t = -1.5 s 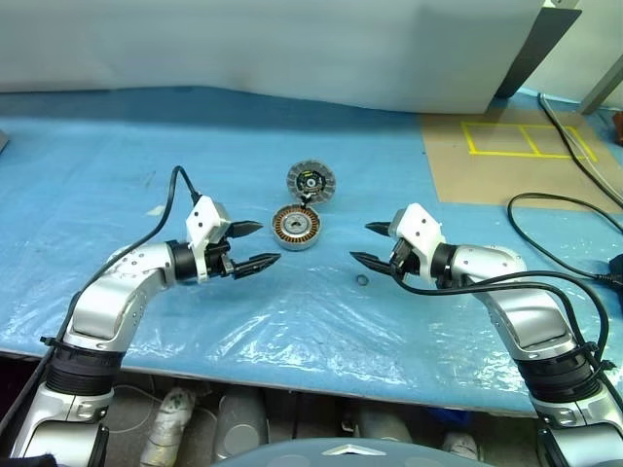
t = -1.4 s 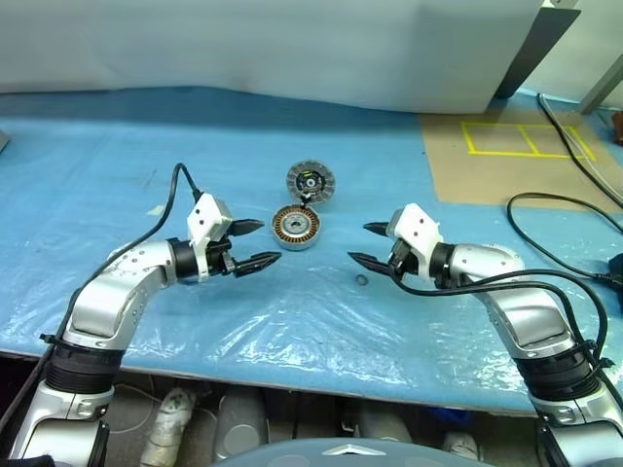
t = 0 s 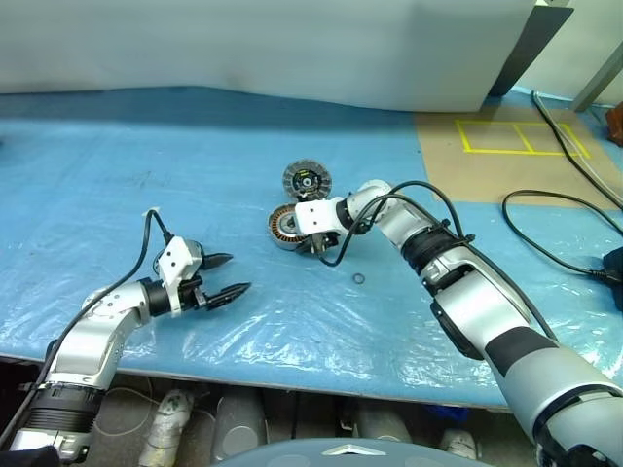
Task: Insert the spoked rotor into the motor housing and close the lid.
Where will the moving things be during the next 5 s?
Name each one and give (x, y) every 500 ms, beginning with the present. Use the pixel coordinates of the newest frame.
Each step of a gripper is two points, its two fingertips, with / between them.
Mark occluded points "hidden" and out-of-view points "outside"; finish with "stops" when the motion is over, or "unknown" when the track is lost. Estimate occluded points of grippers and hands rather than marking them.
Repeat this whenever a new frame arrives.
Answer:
motor housing with copper coils: (292, 227) (296, 245) (298, 260) (301, 264) stops
round silver motor lid: (307, 181) (301, 195) (299, 208) (302, 211) stops
small dark ring washer: (358, 278) (358, 278) (357, 279) (359, 280) (362, 281) (361, 281) (358, 277) (340, 262) (314, 252) (304, 259) (304, 260)
left gripper: (234, 256)/(251, 284) (236, 254)/(254, 283) (245, 254)/(263, 283) (253, 254)/(271, 284) (264, 252)/(280, 284) (272, 247)/(288, 280) (270, 253)/(286, 286) (268, 263)/(283, 296) (261, 275)/(276, 308) (251, 282)/(265, 314) (252, 279)/(265, 311)
right gripper: (294, 226)/(296, 250) (297, 240)/(311, 262) (299, 250)/(319, 276) (309, 238)/(323, 275) (347, 243)/(340, 274) (363, 265)/(350, 288) (356, 270)/(349, 283) (337, 256)/(334, 267) (310, 246)/(309, 258) (301, 253)/(299, 265) (301, 251)/(297, 266)

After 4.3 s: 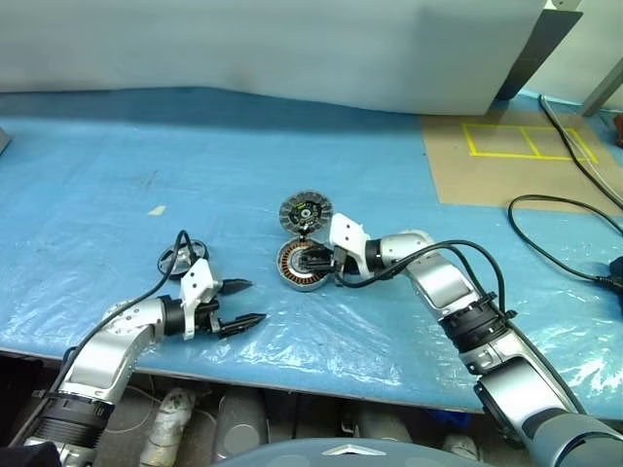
left gripper: (252, 283)/(266, 315) (250, 279)/(263, 311) (255, 278)/(269, 309) (260, 274)/(276, 306) (267, 270)/(284, 302) (271, 264)/(289, 296) (267, 265)/(284, 296) (268, 265)/(285, 296) (272, 262)/(289, 293) (278, 258)/(295, 290) (281, 255)/(298, 287)
right gripper: (301, 253)/(299, 265) (301, 253)/(299, 265) (301, 247)/(296, 266) (306, 243)/(306, 248) (300, 255)/(299, 259) (294, 236)/(294, 241) (292, 236)/(292, 241) (299, 255)/(298, 259) (297, 256)/(297, 261) (290, 231)/(290, 235) (296, 246)/(296, 251)

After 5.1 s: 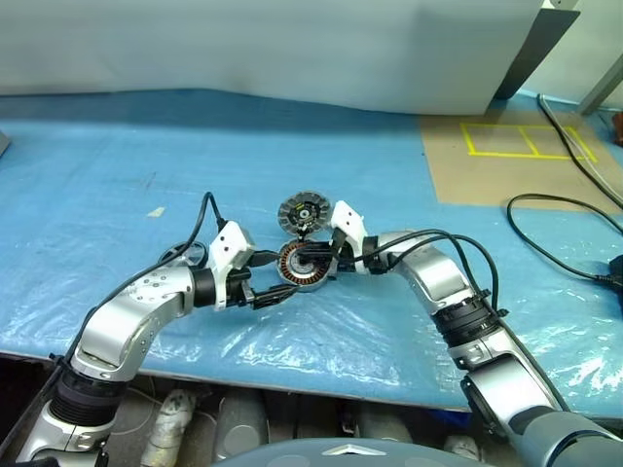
spoked rotor: (182, 260) (184, 260) (185, 259) (183, 260) (184, 261) (189, 261) (193, 263) (257, 248) (298, 251) stops
left gripper: (281, 255)/(299, 287) (253, 263)/(270, 293) (178, 217)/(195, 247) (182, 225)/(185, 259) (192, 239)/(186, 271) (191, 249)/(188, 266) (194, 250)/(192, 269) (255, 234)/(252, 255) (295, 239)/(294, 257) (298, 244)/(296, 262) (299, 243)/(297, 261)
right gripper: (297, 249)/(297, 254) (297, 256)/(297, 260) (303, 243)/(303, 248) (311, 246)/(310, 250) (312, 246)/(311, 250) (311, 244)/(311, 249) (311, 244)/(311, 249) (339, 240)/(339, 244) (344, 243)/(344, 247) stops

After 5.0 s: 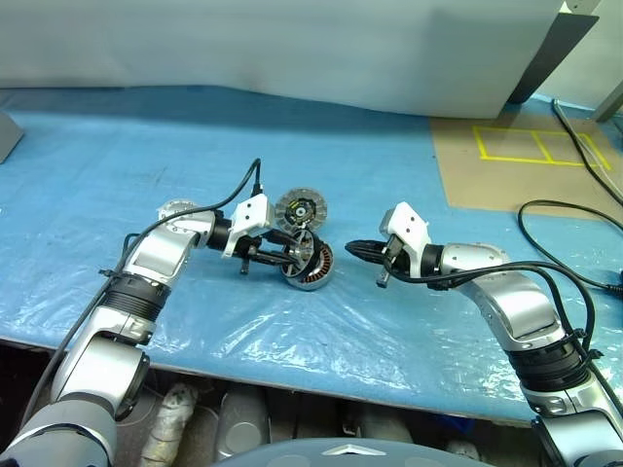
round silver motor lid: (301, 210) (307, 212) (305, 212) (308, 213) (307, 212) (309, 213) (310, 218) (314, 244) (317, 260) stops
left gripper: (299, 243)/(297, 261) (302, 242)/(297, 276) (299, 213)/(298, 246) (272, 211)/(283, 241) (271, 203)/(282, 227) (274, 164)/(282, 168) (309, 201)/(312, 207) (329, 227)/(331, 235) (325, 249)/(324, 258) (303, 232)/(303, 241) (270, 229)/(272, 238)
right gripper: (346, 245)/(346, 249) (346, 244)/(346, 248) (334, 239)/(334, 244) (309, 250)/(309, 255) (310, 250)/(310, 254) (324, 247)/(324, 252) (333, 252)/(333, 256) (344, 258)/(344, 263) (374, 267)/(374, 270) (342, 237)/(338, 251) (320, 231)/(311, 261)

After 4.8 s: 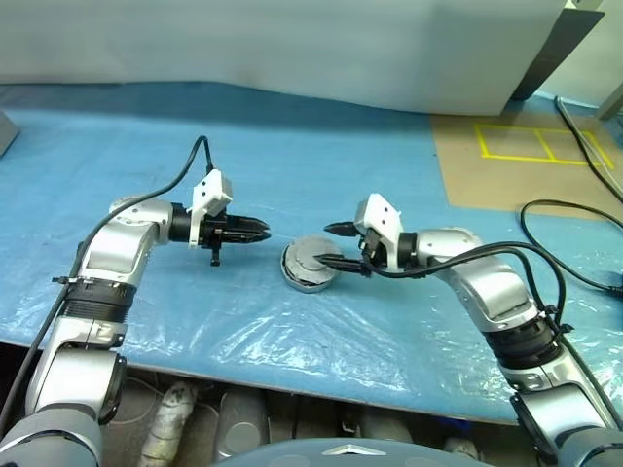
round silver motor lid: (313, 259) (312, 259) (311, 259) (304, 257) (300, 258) (303, 256) (304, 256) stops
left gripper: (270, 227)/(272, 235) (270, 234)/(272, 243) (270, 242)/(272, 252) (267, 248)/(268, 258) (268, 251)/(269, 261) (272, 250)/(273, 261) (276, 247)/(277, 257) (280, 243)/(282, 253) (284, 239)/(287, 248) (288, 243)/(289, 250) (290, 244)/(291, 250)
right gripper: (323, 229)/(313, 257) (316, 235)/(307, 266) (309, 239)/(302, 273) (304, 238)/(296, 269) (299, 239)/(291, 269) (303, 237)/(293, 266) (304, 236)/(294, 265) (304, 236)/(294, 266) (304, 236)/(294, 267) (307, 238)/(296, 267) (311, 238)/(297, 269)

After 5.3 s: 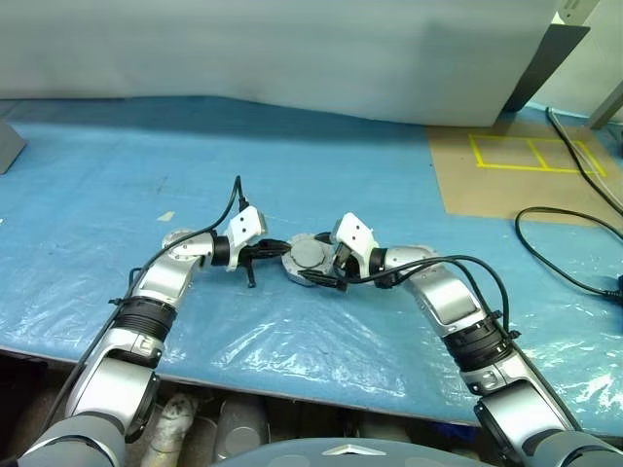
motor housing with copper coils: (308, 261) (307, 260) (305, 256) (304, 256) (299, 251) (295, 246) (290, 225) (286, 208) stops
round silver motor lid: (309, 257) (307, 255) (305, 251) (304, 252) (299, 248) (295, 243) (289, 222) (285, 205) stops
left gripper: (291, 244)/(291, 250) (290, 240)/(290, 246) (284, 241)/(285, 246) (284, 241)/(284, 247) (270, 225)/(272, 230) (258, 208)/(261, 212) (257, 211)/(261, 211) (261, 211)/(265, 207) (279, 196)/(283, 189) (299, 201)/(302, 196) (294, 201)/(297, 196)
right gripper: (313, 237)/(298, 272) (349, 235)/(330, 244) (317, 269)/(311, 263) (314, 265)/(308, 258) (316, 262)/(311, 254) (316, 256)/(310, 248) (315, 235)/(309, 226) (313, 217)/(308, 209) stops

